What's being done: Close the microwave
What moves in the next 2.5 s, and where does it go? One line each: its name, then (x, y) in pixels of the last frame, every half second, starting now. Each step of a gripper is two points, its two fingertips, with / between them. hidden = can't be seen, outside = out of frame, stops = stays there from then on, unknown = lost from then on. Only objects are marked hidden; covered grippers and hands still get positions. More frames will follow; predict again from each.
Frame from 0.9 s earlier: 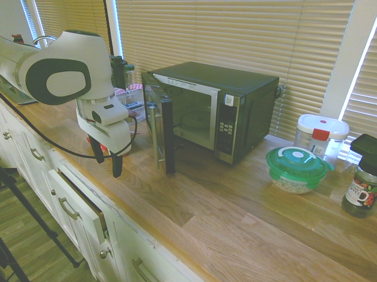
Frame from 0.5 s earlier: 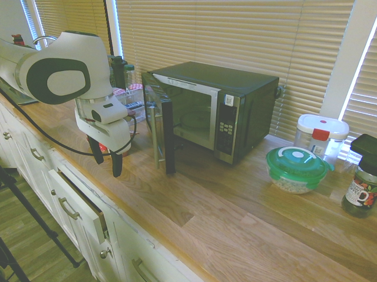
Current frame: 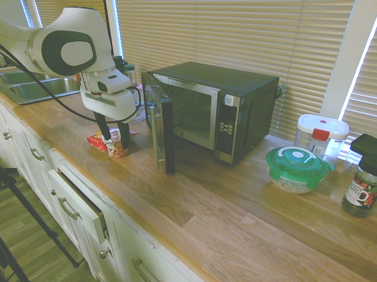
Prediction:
black microwave door: (158, 120) (158, 120) (163, 119) (169, 117) (174, 115) (178, 112)
robot gripper: (108, 139)/(125, 149) (119, 127)/(136, 135) (137, 118)/(153, 125) (152, 113)/(169, 120) (164, 110)/(183, 117) (176, 107)/(196, 114)

